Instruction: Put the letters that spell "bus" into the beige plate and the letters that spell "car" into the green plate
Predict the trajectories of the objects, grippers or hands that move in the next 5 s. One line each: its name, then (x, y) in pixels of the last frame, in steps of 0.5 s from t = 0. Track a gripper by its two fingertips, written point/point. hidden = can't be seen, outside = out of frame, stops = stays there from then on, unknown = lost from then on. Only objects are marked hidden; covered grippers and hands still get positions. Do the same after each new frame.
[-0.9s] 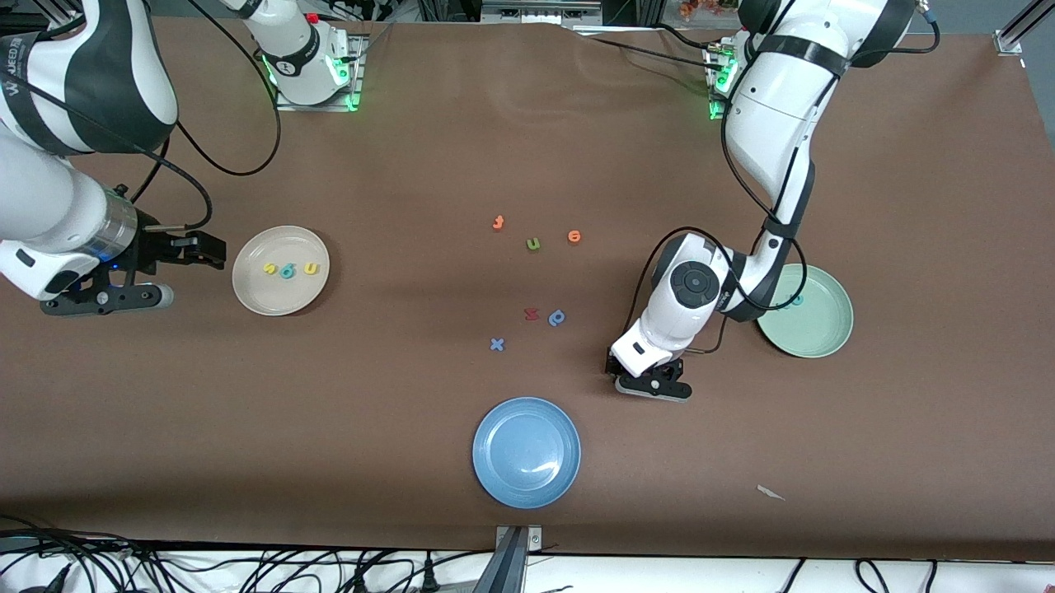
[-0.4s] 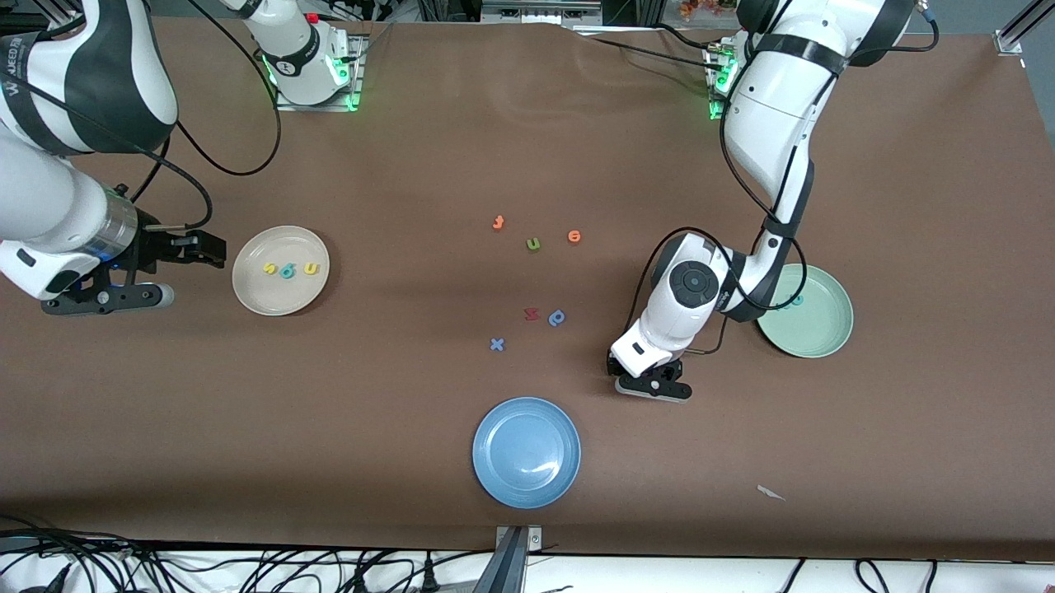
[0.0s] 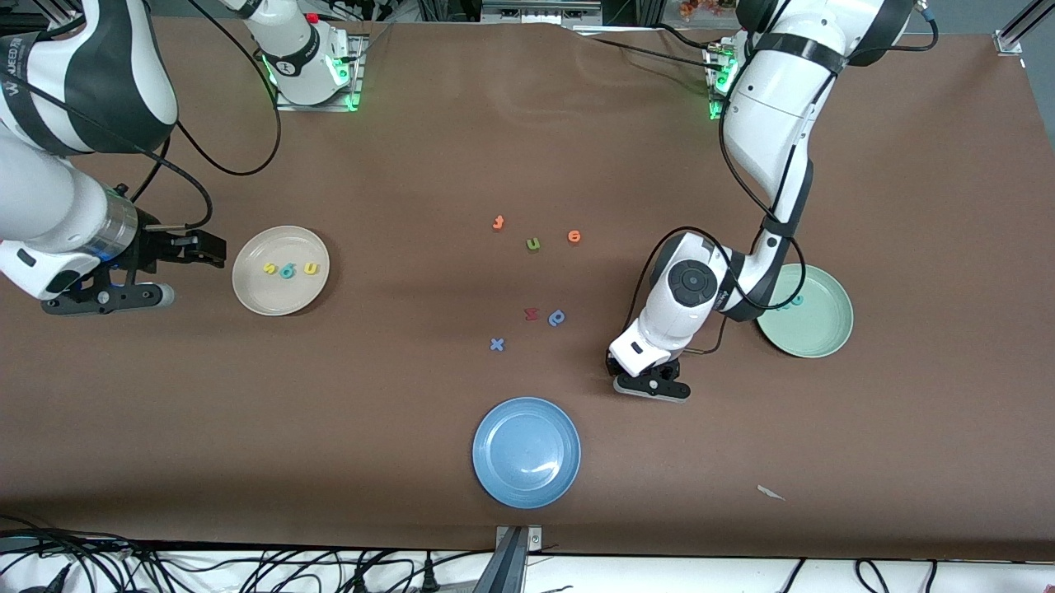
robot's left gripper: (620, 381)/(638, 384) (621, 381)/(636, 384) (644, 387)/(659, 390) (723, 376)/(738, 381) (777, 318)/(792, 324) (825, 287)/(840, 293) (820, 288)/(842, 296) (825, 285)/(871, 300) (856, 275)/(910, 291) (915, 184)/(984, 199) (937, 135)/(1011, 147)

